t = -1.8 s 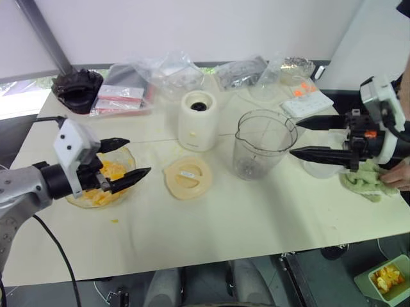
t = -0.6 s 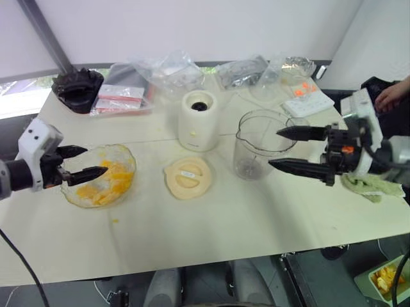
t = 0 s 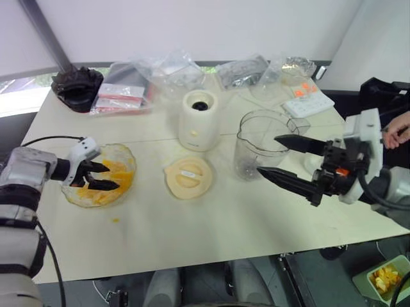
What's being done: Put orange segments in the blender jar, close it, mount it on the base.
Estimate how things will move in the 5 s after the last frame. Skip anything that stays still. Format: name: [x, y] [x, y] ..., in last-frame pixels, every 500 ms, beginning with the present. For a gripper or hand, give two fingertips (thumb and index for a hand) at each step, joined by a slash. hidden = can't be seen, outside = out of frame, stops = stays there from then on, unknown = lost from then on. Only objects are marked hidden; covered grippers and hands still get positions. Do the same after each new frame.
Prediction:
clump of orange segments: [119, 178] [119, 177] [117, 175] [100, 162] [178, 100] [259, 56] [260, 102] [260, 147] [256, 164] [260, 165] [255, 164]
translucent measuring cup: [331, 155] [331, 155] [330, 155] [333, 157] [335, 158] [334, 158] [336, 159] [338, 161] [334, 158] [338, 161] [332, 158]
left gripper: [110, 169]/[120, 186] [120, 170]/[128, 187] [123, 180]/[127, 184] [106, 163]/[110, 164] [186, 102]/[192, 104] [269, 59]/[276, 63] [281, 68]/[292, 82] [293, 78]/[307, 100] [277, 76]/[288, 101] [201, 138]/[212, 160] [197, 137]/[211, 159]
right gripper: [274, 138]/[257, 168] [284, 136]/[263, 165] [281, 136]/[261, 166] [275, 135]/[259, 165] [290, 142]/[269, 170] [306, 148]/[279, 175] [314, 153]/[285, 178] [322, 158]/[290, 181] [352, 166]/[319, 181] [378, 174]/[345, 179] [382, 167]/[355, 172]
human hand: [386, 135]/[388, 148] [400, 104]/[404, 108] [368, 109]/[363, 110] [381, 104]/[377, 106] [381, 113]/[376, 115] [379, 120]/[373, 122] [380, 121]/[374, 124] [381, 123]/[376, 125] [375, 120]/[370, 122] [381, 123]/[376, 125] [374, 119]/[369, 122]

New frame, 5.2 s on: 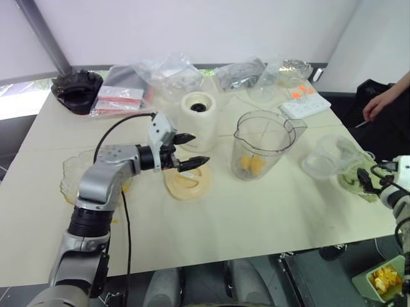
translucent measuring cup: [330, 157] [330, 156] [329, 156] [332, 157] [330, 154] [331, 142] [351, 112] [340, 91] [324, 100] [312, 104] [321, 100]
left gripper: [196, 137]/[210, 158] [196, 134]/[210, 155] [194, 132]/[208, 153] [192, 131]/[207, 152] [193, 131]/[209, 153] [195, 132]/[211, 154] [198, 130]/[214, 153] [203, 129]/[220, 152] [204, 129]/[220, 151] [206, 130]/[222, 153] [208, 128]/[223, 152]
right gripper: [383, 164]/[359, 169] [375, 157]/[353, 162] [366, 154]/[348, 161] [352, 158]/[342, 166] [348, 160]/[340, 166] [349, 150]/[341, 154] [381, 111]/[375, 116] [370, 82]/[365, 90] [355, 88]/[350, 96] [343, 96]/[338, 103] [351, 91]/[347, 99]

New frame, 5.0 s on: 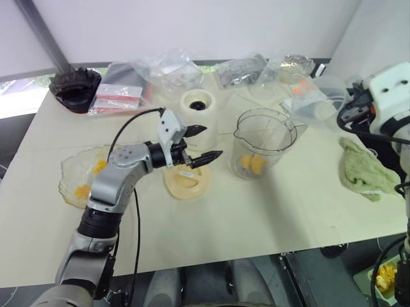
translucent measuring cup: [321, 100] [366, 111] [350, 141] [336, 151] [332, 152] [334, 153] [342, 156] stops
pale yellow blender lid: [187, 178] [188, 178] [186, 178] [183, 179] [184, 179] [185, 178] [190, 178] [190, 177] [191, 176] [188, 171] [187, 169]
left gripper: [208, 128]/[223, 152] [206, 128]/[222, 152] [204, 128]/[218, 152] [201, 127]/[217, 151] [202, 127]/[218, 151] [187, 134]/[195, 160] [184, 157]/[184, 178] [192, 160]/[193, 180] [195, 169]/[196, 177] [188, 164]/[192, 172] [188, 162]/[192, 169]
right gripper: [351, 91]/[347, 99] [391, 117]/[386, 122] [367, 148]/[360, 152] [352, 158]/[345, 161] [372, 162]/[352, 162] [371, 173]/[346, 170] [360, 161]/[333, 162] [357, 161]/[331, 162] [350, 155]/[324, 157] [325, 147]/[302, 151] [309, 140]/[287, 147]

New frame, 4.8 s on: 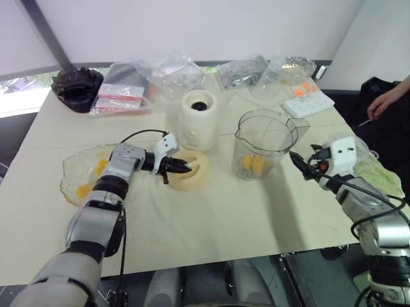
clump of orange segments: [254, 164] [254, 164] [250, 163] [245, 163] [225, 170] [218, 177] stops
clear blender jar: [263, 145] [263, 145] [258, 144] [252, 143] [226, 150] [219, 158] [216, 162] stops
pale yellow blender lid: [188, 169] [186, 168] [181, 141] [176, 115] [215, 91] [222, 123] [220, 140] [216, 144] [216, 147] [214, 144] [212, 142]
left gripper: [188, 162]/[192, 170] [187, 161]/[191, 168] [179, 134]/[185, 141] [172, 107]/[179, 114] [210, 79]/[217, 92] [223, 111]/[227, 124] [224, 128]/[226, 140] [220, 133]/[221, 144] [218, 137]/[220, 147] [217, 135]/[221, 143] [217, 134]/[221, 139]
right gripper: [311, 145]/[290, 152] [304, 133]/[284, 139] [293, 134]/[279, 138] [283, 135]/[275, 136] [257, 140]/[250, 142] [250, 145]/[244, 149] [249, 149]/[243, 152] [249, 149]/[243, 152] [249, 150]/[242, 153] [248, 149]/[242, 152] [247, 148]/[240, 150]
human hand: [375, 116]/[370, 120] [376, 117]/[371, 120] [374, 116]/[369, 119] [373, 115]/[368, 118] [370, 113]/[365, 116] [371, 113]/[366, 116] [368, 112]/[362, 114] [363, 106]/[358, 109] [349, 103]/[345, 107] [332, 100]/[328, 104] [340, 102]/[335, 106]

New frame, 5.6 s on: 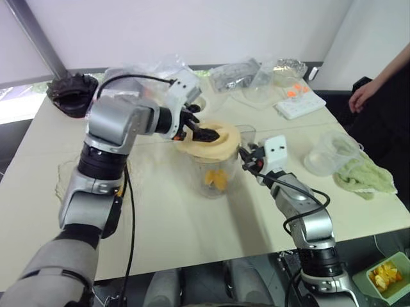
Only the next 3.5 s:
clump of orange segments: [216, 178] [215, 178] [234, 122] [204, 61] [193, 83] [190, 91] stops
clear blender jar: [214, 159] [215, 159] [238, 96] [204, 29] [191, 59] [188, 66] stops
pale yellow blender lid: [209, 141] [212, 141] [240, 66] hidden [189, 15] [183, 29] [183, 32] [183, 34]
left gripper: [216, 132]/[220, 136] [186, 78]/[205, 81] [150, 148]/[172, 159] [151, 153]/[174, 164] [145, 157]/[169, 167] [143, 157]/[168, 167] [148, 155]/[172, 167] [152, 154]/[176, 166]
right gripper: [245, 146]/[239, 148] [247, 146]/[241, 149] [276, 85]/[269, 88] [247, 13]/[240, 15] [229, 44]/[223, 47] [224, 55]/[217, 58] [230, 66]/[217, 74] [236, 76]/[217, 90]

